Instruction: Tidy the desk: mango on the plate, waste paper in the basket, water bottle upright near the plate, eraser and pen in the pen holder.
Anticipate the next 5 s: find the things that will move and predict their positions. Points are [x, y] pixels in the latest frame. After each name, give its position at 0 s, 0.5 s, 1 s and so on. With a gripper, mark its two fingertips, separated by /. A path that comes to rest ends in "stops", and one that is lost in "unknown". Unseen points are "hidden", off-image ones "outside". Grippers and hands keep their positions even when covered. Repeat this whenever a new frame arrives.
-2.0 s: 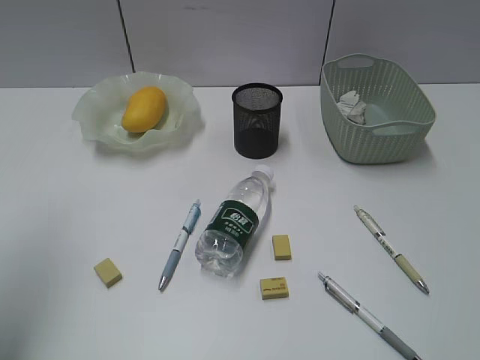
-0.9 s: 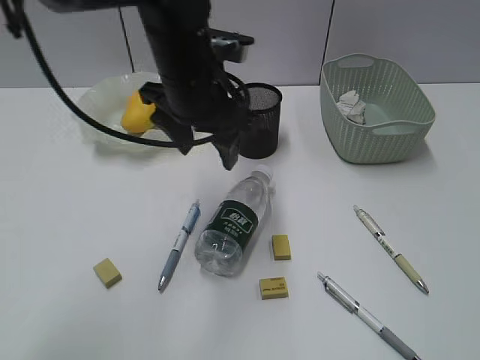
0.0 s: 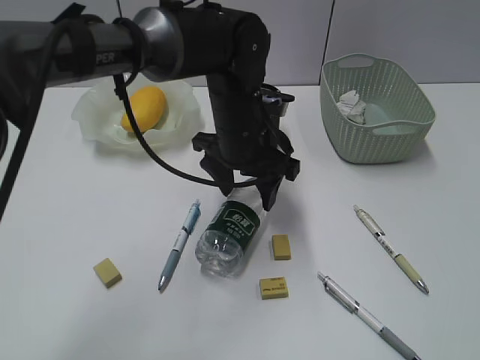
clear water bottle with green label: [236, 221] [239, 223] [238, 205] [232, 185] [140, 167] [87, 103] [87, 125] [95, 136] [106, 136] stops
robot's left gripper: [232, 190]/[267, 202] [235, 204]/[268, 216] [236, 202]/[264, 213] [234, 164]/[264, 172] [129, 143]/[165, 148] [69, 82]/[102, 83] [67, 102]/[97, 107] [85, 121]/[113, 127] [94, 125]/[120, 131] [87, 132]/[123, 140] [65, 143]/[103, 153]

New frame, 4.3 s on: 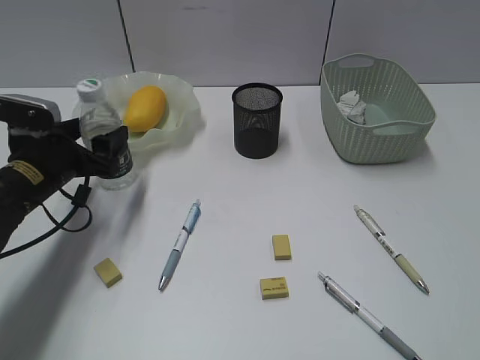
robot's left gripper: [89, 125]/[124, 133] [79, 141]/[116, 150] [33, 137]/[75, 145] outside/[19, 148] outside outside stops

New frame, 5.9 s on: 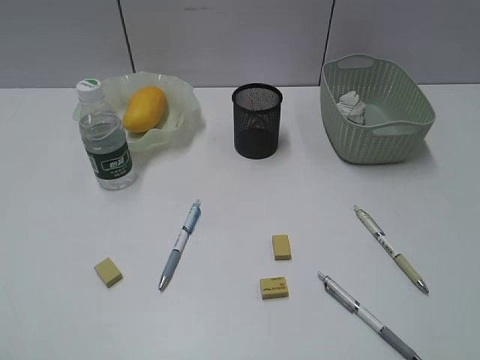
beige and white pen: [391, 249] [391, 249] [391, 249] [391, 249] [391, 249] [390, 249] [388, 250] [381, 244] [348, 184] [315, 122] [292, 43]
robot's right gripper: outside outside [450, 200]/outside [396, 227]/[427, 220] [379, 238]/[406, 229] [374, 249]/[401, 239] [384, 244]/[393, 241] [375, 243]/[383, 241] [360, 193]/[368, 192] [308, 119]/[316, 118] [290, 31]/[297, 29]

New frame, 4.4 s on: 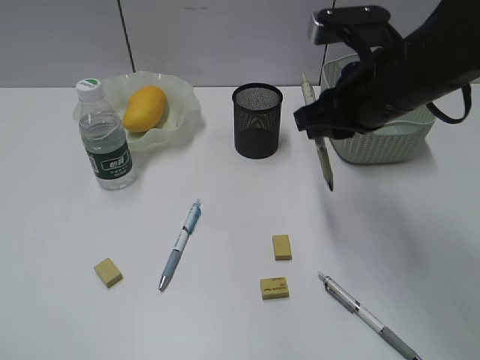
beige and white pen: [318, 132] [295, 52] [271, 26] [261, 47] [256, 75] [254, 95] [254, 112] [253, 119] stops
robot's right gripper: [315, 133]/[323, 131] [293, 30]/[301, 29] [266, 33]/[274, 31] [257, 59]/[263, 57] [255, 69]/[261, 67] [246, 77]/[270, 71] [253, 54]/[282, 47] [290, 55]/[321, 52] [432, 62]/[467, 61] [478, 108]/outside outside

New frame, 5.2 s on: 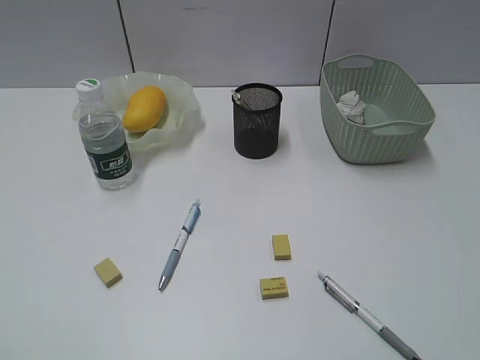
robot's left gripper: outside outside outside outside outside outside outside outside outside outside [115, 211]/[154, 217]

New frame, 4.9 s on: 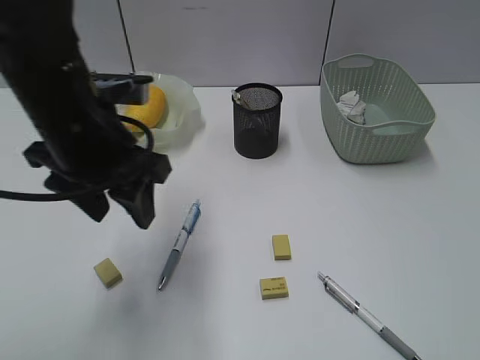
blue and white pen: [180, 245] [180, 245] [180, 245] [179, 245] [177, 248] [182, 227] [199, 171] [243, 45] [246, 23] [254, 68] [257, 79]
robot's left gripper: [95, 214]/[136, 220] [164, 208]/[194, 213] [183, 215]/[205, 219] [183, 219]/[198, 222] [185, 221]/[193, 223] [182, 204]/[192, 206] [204, 145]/[214, 147] [240, 4]/[250, 3] outside [254, 42]/[262, 42] [256, 52]/[265, 53]

